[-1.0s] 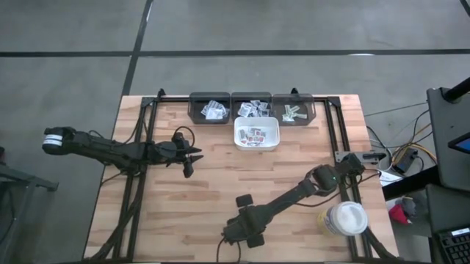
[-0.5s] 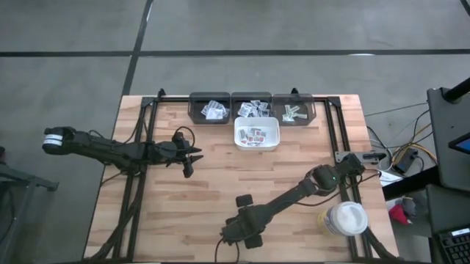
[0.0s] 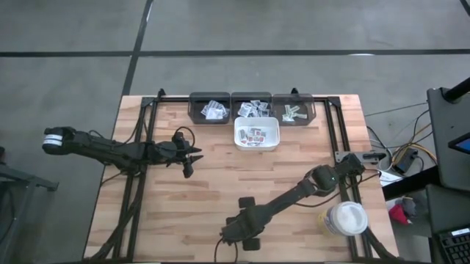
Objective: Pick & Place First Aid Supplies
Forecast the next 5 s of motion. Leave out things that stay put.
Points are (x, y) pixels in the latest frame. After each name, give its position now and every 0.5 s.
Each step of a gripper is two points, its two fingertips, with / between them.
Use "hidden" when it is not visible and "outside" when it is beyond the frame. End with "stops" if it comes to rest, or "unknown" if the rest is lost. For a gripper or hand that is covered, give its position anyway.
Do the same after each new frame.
robot's left gripper: (202, 149)/(204, 154) (202, 149)/(204, 154) (202, 149)/(204, 154) (202, 149)/(204, 154) (205, 158)/(205, 163) (189, 149)/(189, 154) (178, 146)/(178, 152) (178, 147)/(178, 153) (178, 148)/(178, 154) (178, 148)/(178, 154) (178, 143)/(179, 149)
robot's right gripper: (247, 227)/(246, 220) (247, 225)/(247, 221) (256, 214)/(256, 214) (253, 162)/(253, 162) (283, 113)/(283, 113) (291, 108)/(291, 108) (289, 108)/(289, 108) (285, 111)/(288, 109) (273, 122)/(275, 119) (285, 158)/(286, 156) (291, 164)/(291, 161)

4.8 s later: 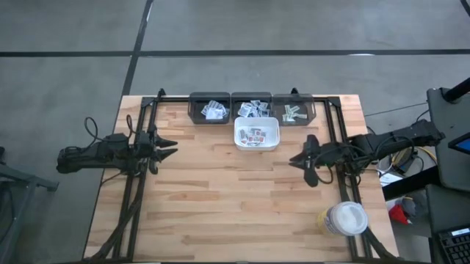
robot's left gripper: (178, 144)/(179, 149) (182, 146)/(182, 152) (185, 151)/(185, 157) stops
robot's right gripper: (289, 164)/(289, 160) (293, 162)/(293, 158) (300, 154)/(300, 152) stops

